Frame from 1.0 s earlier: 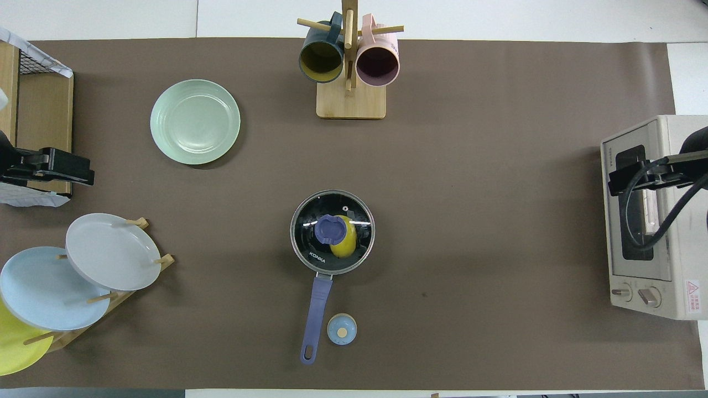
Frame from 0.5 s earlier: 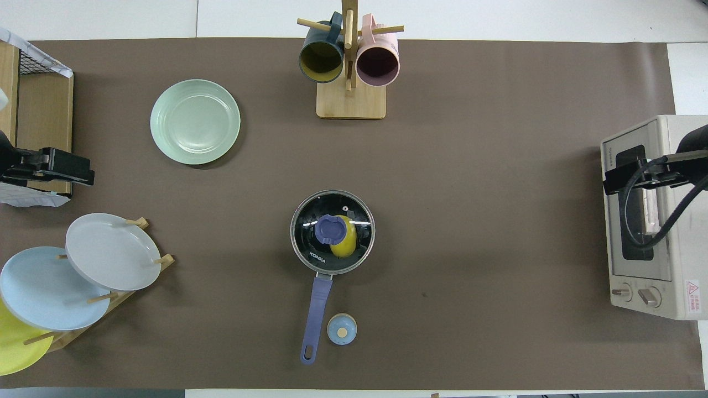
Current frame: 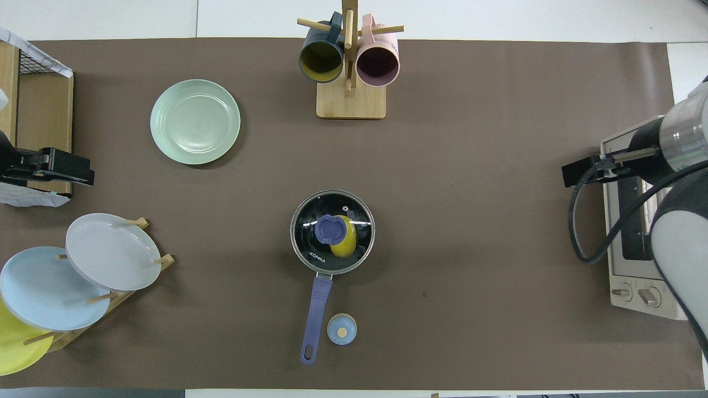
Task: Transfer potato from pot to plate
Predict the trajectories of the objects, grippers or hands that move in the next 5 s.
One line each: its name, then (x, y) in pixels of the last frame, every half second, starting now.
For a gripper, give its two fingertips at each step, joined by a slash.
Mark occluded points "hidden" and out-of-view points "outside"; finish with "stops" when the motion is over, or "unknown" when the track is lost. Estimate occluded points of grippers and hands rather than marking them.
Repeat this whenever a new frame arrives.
glass lid with blue knob: (333, 231) (333, 231) (333, 231) (333, 231) (333, 231) (333, 231) (333, 231) (333, 231) (350, 213) (402, 177) (473, 161)
robot's left gripper: (85, 176)/(21, 178) (85, 176)/(21, 178) (85, 176)/(21, 178) (85, 176)/(21, 178) (87, 177)/(23, 178) (87, 177)/(24, 178) (87, 177)/(24, 178) (88, 177)/(24, 178) (89, 175)/(25, 176) (143, 175)/(79, 174) (302, 204)/(250, 210)
robot's right gripper: (627, 169)/(567, 179) (515, 173)/(455, 182) (392, 191)/(338, 195) (360, 203)/(310, 209) (353, 223)/(308, 229) (357, 230)/(313, 234) (352, 231)/(317, 233) (348, 230)/(317, 233) (351, 220)/(318, 223) (425, 168)/(393, 176) (499, 148)/(469, 159)

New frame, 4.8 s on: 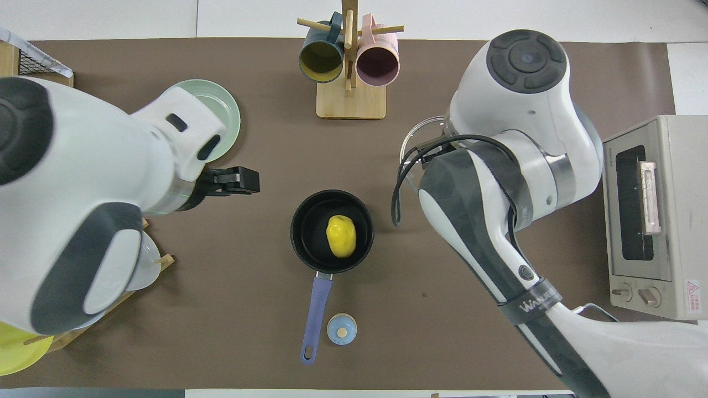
glass lid with blue knob: (445, 161) (508, 161) (523, 180) (525, 186) stops
yellow potato: (341, 235) (341, 235) (341, 235) (341, 235) (341, 235) (340, 236) (337, 236) (320, 222) (229, 156) (188, 120) (188, 119)
robot's left gripper: (242, 185)/(185, 189) (340, 216)/(296, 224) (348, 212)/(307, 225) (349, 211)/(311, 225) (349, 213)/(312, 227) (350, 220)/(317, 231) (344, 221)/(321, 229) (332, 207)/(305, 216) (229, 126)/(198, 134) (193, 99)/(166, 99) (198, 106)/(174, 104)
robot's right gripper: (466, 152)/(434, 162) (530, 151)/(503, 164) (542, 172)/(518, 185) (547, 183)/(522, 196) (562, 171)/(525, 189) (614, 158)/(565, 175) (663, 178)/(605, 190) (675, 181)/(616, 192) (687, 186)/(627, 195) stops

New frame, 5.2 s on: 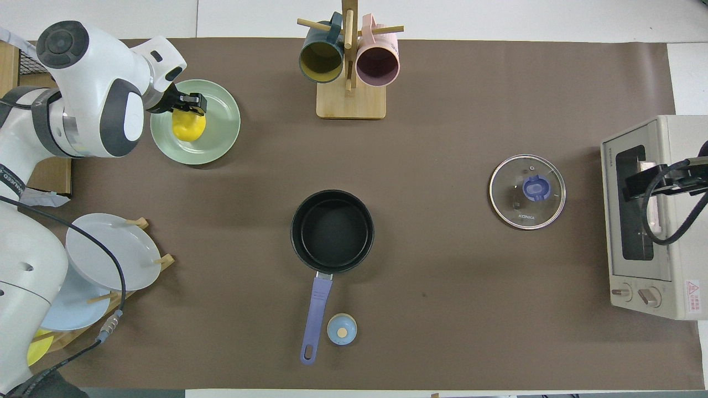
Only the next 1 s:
robot's left gripper: (198, 109)/(173, 107) (199, 110)/(166, 108) (142, 88)/(94, 87)

